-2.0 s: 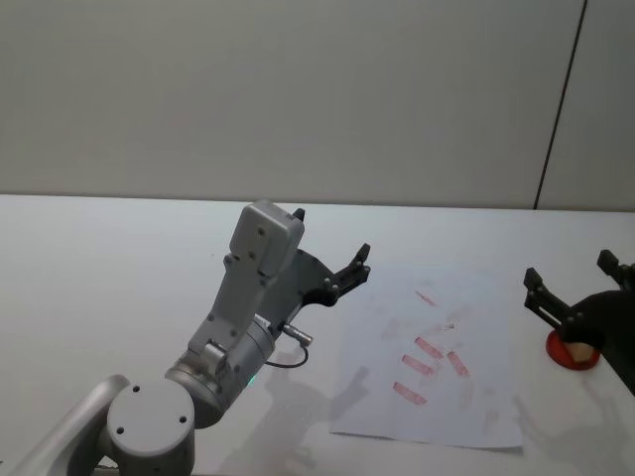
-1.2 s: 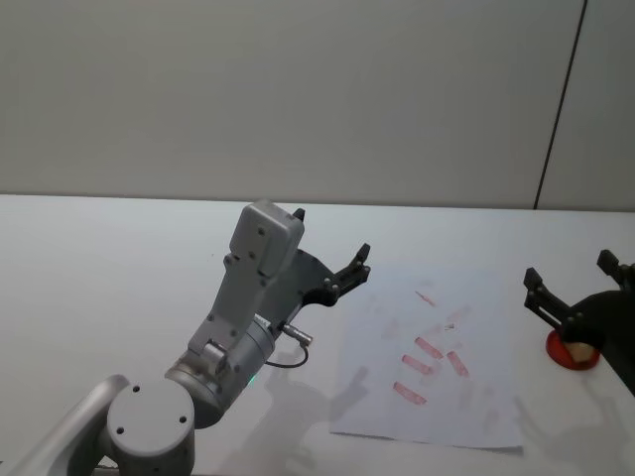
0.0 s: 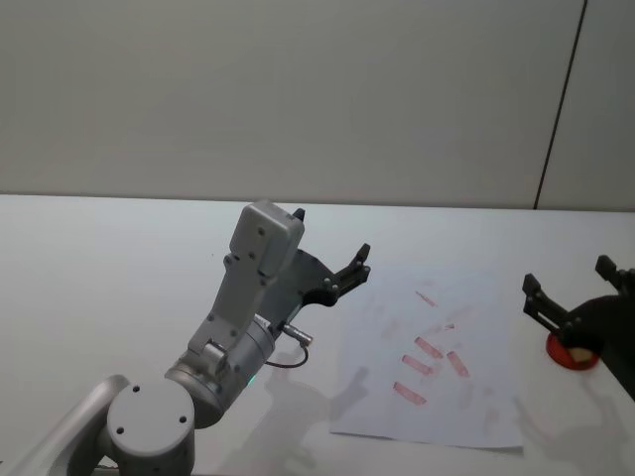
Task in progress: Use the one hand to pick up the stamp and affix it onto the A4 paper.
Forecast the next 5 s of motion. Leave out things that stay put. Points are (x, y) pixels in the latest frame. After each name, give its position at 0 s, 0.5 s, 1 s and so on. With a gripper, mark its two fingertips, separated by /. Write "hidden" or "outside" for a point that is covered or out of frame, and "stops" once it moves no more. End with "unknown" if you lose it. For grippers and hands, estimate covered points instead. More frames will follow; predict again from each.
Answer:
robot's right gripper: (527, 282)/(596, 263) (545, 315)/(612, 295) (562, 312)/(630, 298) (572, 310)/outside (571, 315)/outside (566, 321)/(631, 315) (559, 323)/(622, 317) (547, 330)/(609, 323) (541, 332)/(602, 325) (539, 332)/(600, 326) (549, 331)/(586, 327)

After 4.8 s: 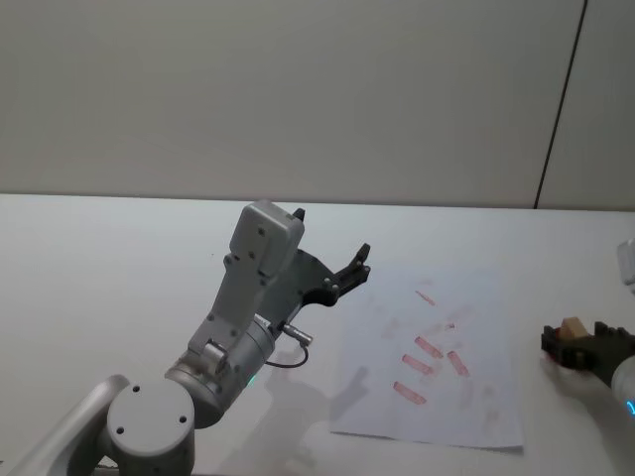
wooden block stamp: (576, 339) (576, 339) (577, 340) (582, 339) (587, 338) (588, 340) (586, 332) (581, 307) (543, 296) (504, 284) (474, 279)
robot's right gripper: (545, 331)/(592, 326) (559, 330)/(578, 328) (561, 330)/(575, 328) (568, 332)/(582, 331) (576, 329)/(590, 328) (577, 333)/(591, 332) (576, 332)/(590, 331) (568, 299)/(582, 298) (537, 269)/(550, 266) (488, 268)/(500, 262) (459, 279)/(469, 273)

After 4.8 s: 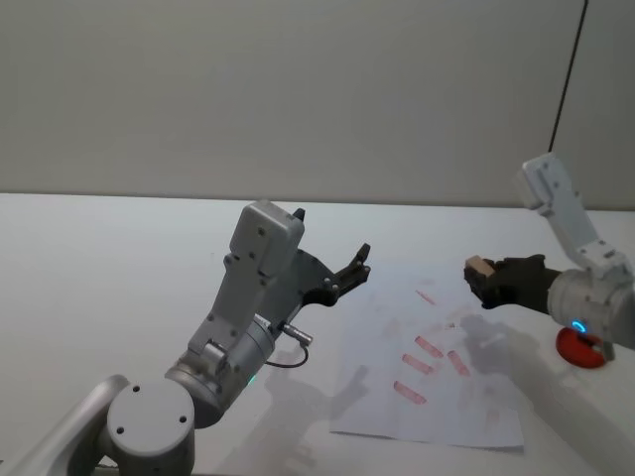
wooden block stamp: (481, 277) (462, 282) (443, 287) (431, 294) (426, 302) (420, 310) (417, 307) (420, 304) (422, 307) (424, 313) (426, 317)
robot's right gripper: (468, 274)/(479, 267) (449, 284)/(459, 277) (432, 288)/(442, 281) (418, 292)/(428, 286) (415, 300)/(425, 295) (407, 311)/(418, 306) (403, 305)/(414, 299) (407, 302)/(417, 296) (408, 305)/(418, 299) (410, 312)/(420, 306) (413, 316)/(422, 310)

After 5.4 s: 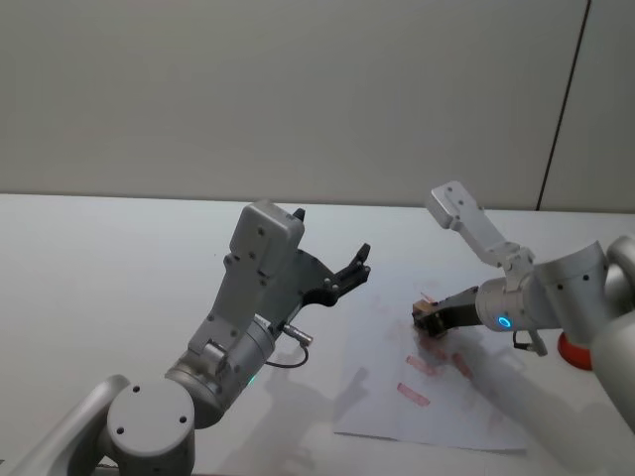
wooden block stamp: (429, 319) (431, 323) (432, 324) (432, 324) (434, 310) (443, 254) (476, 247) (536, 269) (576, 285) (596, 307) (600, 318)
robot's right gripper: (417, 320)/(427, 314) (420, 327)/(429, 321) (420, 332)/(430, 326) (422, 337)/(432, 332) (420, 311)/(431, 306) (429, 249)/(440, 245) (460, 247)/(471, 243) (522, 270)/(535, 267) (565, 283)/(578, 280) (582, 307)/(595, 304) (587, 317)/(600, 315)

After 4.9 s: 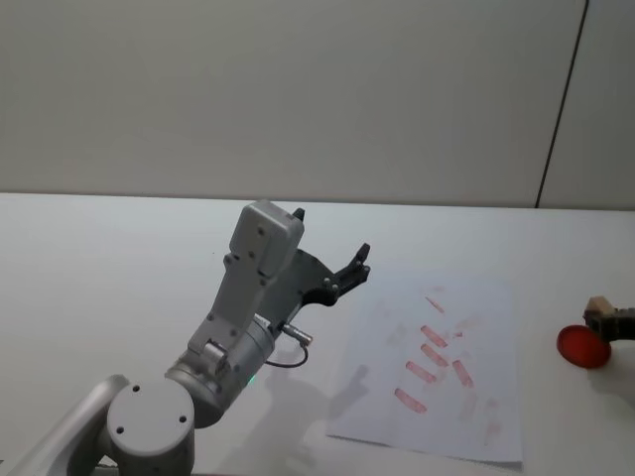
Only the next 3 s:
wooden block stamp: (601, 316) (596, 326) (594, 339) stops
robot's right gripper: (588, 316)/(600, 314) (582, 323)/(595, 321) (575, 328)/(594, 324) (561, 332)/(606, 323) (553, 324)/(607, 312) (545, 291)/(600, 276) (541, 262)/(597, 244)

